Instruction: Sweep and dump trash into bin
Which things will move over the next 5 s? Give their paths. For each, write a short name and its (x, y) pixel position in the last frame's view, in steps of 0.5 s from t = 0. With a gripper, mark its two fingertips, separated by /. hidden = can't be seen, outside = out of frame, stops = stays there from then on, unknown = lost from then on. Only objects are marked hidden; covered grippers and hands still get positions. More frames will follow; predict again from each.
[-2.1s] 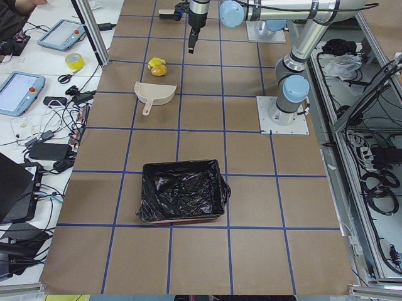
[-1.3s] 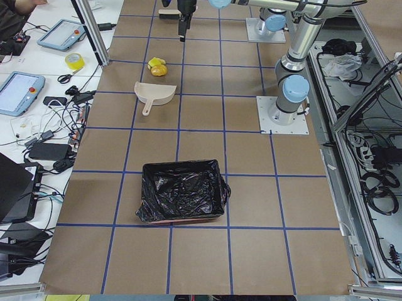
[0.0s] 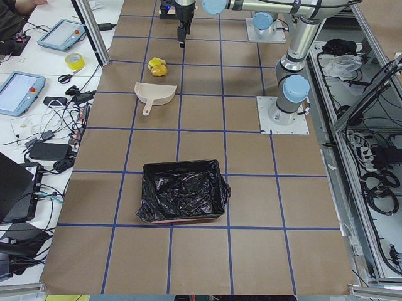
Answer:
hand brush with black bristles: (173, 14) (173, 13) (173, 13) (173, 13) hidden (169, 20) (171, 35) (169, 42) (168, 49) hidden hidden
robot's left gripper: (182, 48)/(187, 36) (176, 50)/(181, 39) (171, 51)/(174, 46) (160, 64)/(165, 56) (148, 88)/(162, 79) (145, 99)/(161, 95) (137, 103)/(153, 102) (139, 107)/(154, 106) (140, 108)/(155, 107) (143, 109)/(155, 108) (146, 109)/(152, 109)
robot's right gripper: (194, 12)/(194, 5) (194, 14)/(194, 8) (193, 15)/(193, 10) (192, 14)/(192, 12) (190, 11)/(190, 9) (189, 21)/(189, 18) (191, 39)/(191, 36) (190, 52)/(191, 48) (188, 55)/(189, 51) (187, 57)/(188, 54) (189, 61)/(189, 58)

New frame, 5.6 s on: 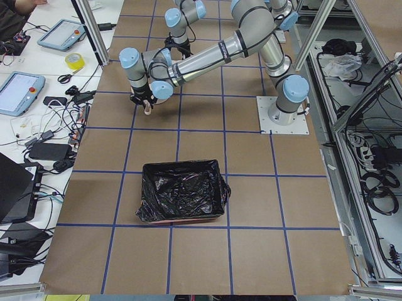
beige dustpan: (153, 93) (153, 93) (153, 94) (153, 94) (152, 95) (149, 97) (146, 99) (159, 120) (174, 145) (189, 169) (191, 181)
hand brush with black bristles: hidden hidden hidden hidden (173, 71) (166, 47) (159, 23) (162, 18) (166, 16) (170, 14) (171, 14)
orange-yellow toy potato: hidden hidden hidden hidden hidden hidden (153, 96) (165, 117) (178, 141) (192, 165) (198, 174)
pale yellow curved food piece: hidden hidden hidden hidden hidden hidden (151, 90) (162, 111) (175, 134) (188, 157) (191, 165)
robot's left gripper: (146, 108)/(152, 108) (147, 109)/(153, 108) (146, 109)/(152, 108) (146, 108)/(152, 108) (147, 109)/(153, 109) (147, 109)/(153, 108) (144, 115)/(151, 114) (151, 134)/(159, 133) (165, 166)/(173, 165) (171, 190)/(181, 191) (162, 207)/(171, 210)
robot's right gripper: (189, 67)/(190, 64) (191, 72)/(191, 68) (192, 77)/(192, 74) (190, 83)/(191, 80) (190, 83)/(191, 80) (181, 58)/(181, 55) (177, 28)/(178, 25) (187, 8)/(187, 6) (190, 7)/(191, 5) (190, 14)/(190, 12) (189, 14)/(189, 13)

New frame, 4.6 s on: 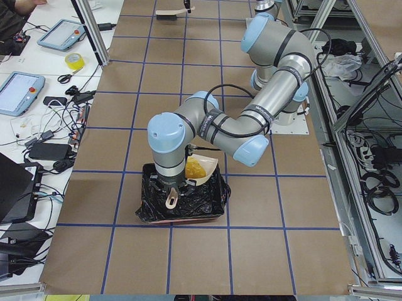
beige dustpan: (192, 174) (191, 183) (190, 192) (189, 195) (188, 194) (187, 192) (188, 190) (187, 185) (187, 183) (187, 183) (182, 175)
orange-yellow toy potato: (195, 170) (198, 174) (202, 179) (204, 182) stops
yellow and green sponge: hidden hidden hidden (179, 173) (179, 173) (180, 172) (181, 170) (180, 170) (185, 182) (193, 200) (192, 202)
pale yellow curved food piece: (190, 162) (191, 166) (192, 171) (193, 174) (195, 177) stops
robot's left gripper: (170, 195)/(180, 196) (160, 207)/(169, 211) (158, 208)/(167, 211) (158, 201)/(167, 205) (156, 195)/(165, 199) (162, 187)/(171, 191) (163, 181)/(172, 185) (161, 169)/(170, 172) (164, 170)/(173, 174) (164, 170)/(172, 174) (153, 165)/(160, 170)
robot's right gripper: (189, 14)/(190, 12) (189, 14)/(189, 12) (189, 14)/(190, 12) (190, 14)/(190, 12) (190, 13)/(191, 11) (191, 14)/(191, 11) (190, 13)/(191, 9) outside outside outside outside

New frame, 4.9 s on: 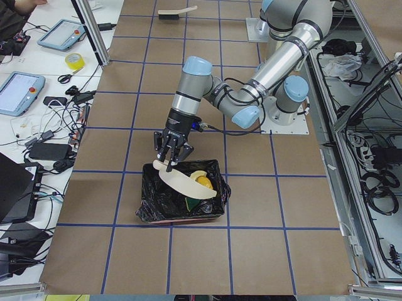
beige dustpan: (185, 182) (172, 152) (159, 121) (152, 101) (149, 93) (148, 89) (151, 96) (152, 98) stops
robot's left gripper: (158, 167)/(165, 172) (143, 156)/(151, 161) (131, 127)/(139, 131) (132, 108)/(139, 110) (138, 102)/(145, 103) (142, 101)/(148, 101) (146, 111)/(152, 111) (148, 112)/(153, 112) (147, 113)/(153, 112) (140, 106)/(157, 105) (144, 86)/(161, 82)

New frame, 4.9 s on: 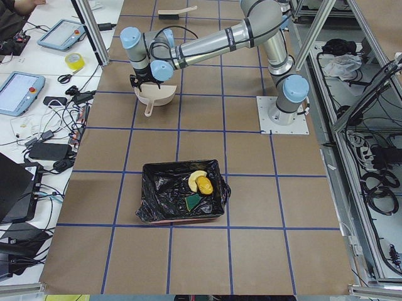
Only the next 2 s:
robot's left gripper: (142, 91)/(159, 88) (148, 70)/(165, 63) (164, 49)/(177, 39) (178, 42)/(186, 31) (180, 38)/(186, 25)

